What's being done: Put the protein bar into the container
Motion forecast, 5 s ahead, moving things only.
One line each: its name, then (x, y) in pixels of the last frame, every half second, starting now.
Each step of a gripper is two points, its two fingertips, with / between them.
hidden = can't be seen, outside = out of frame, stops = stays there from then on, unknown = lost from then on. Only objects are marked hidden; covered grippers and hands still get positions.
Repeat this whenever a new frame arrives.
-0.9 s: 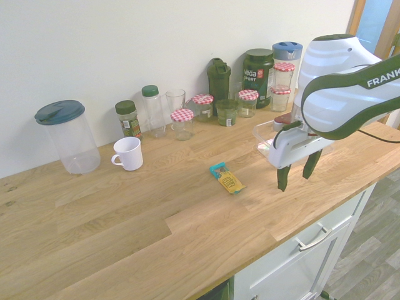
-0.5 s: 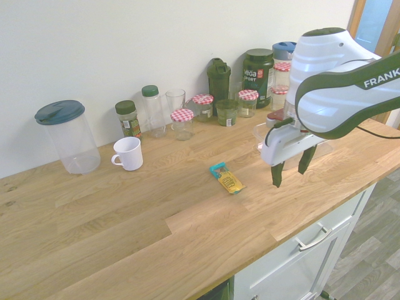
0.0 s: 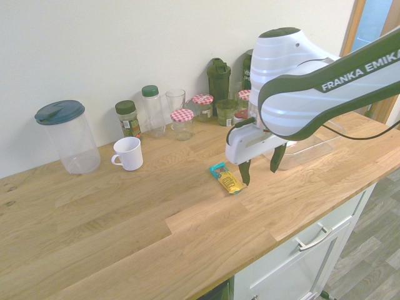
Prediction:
yellow and teal protein bar: (227, 179) (227, 179) (227, 179) (227, 179) (227, 179) (227, 179) (226, 179) (226, 177) (238, 147) (300, 123) (308, 133)
robot gripper: (247, 185)/(273, 172) (228, 184)/(254, 172) (224, 186)/(250, 174) (222, 188)/(248, 176) (221, 190)/(246, 179) (222, 192)/(246, 180) (219, 187)/(235, 179) (222, 184)/(232, 178) (233, 152)/(245, 146) (294, 128)/(306, 123) (302, 136)/(314, 132)

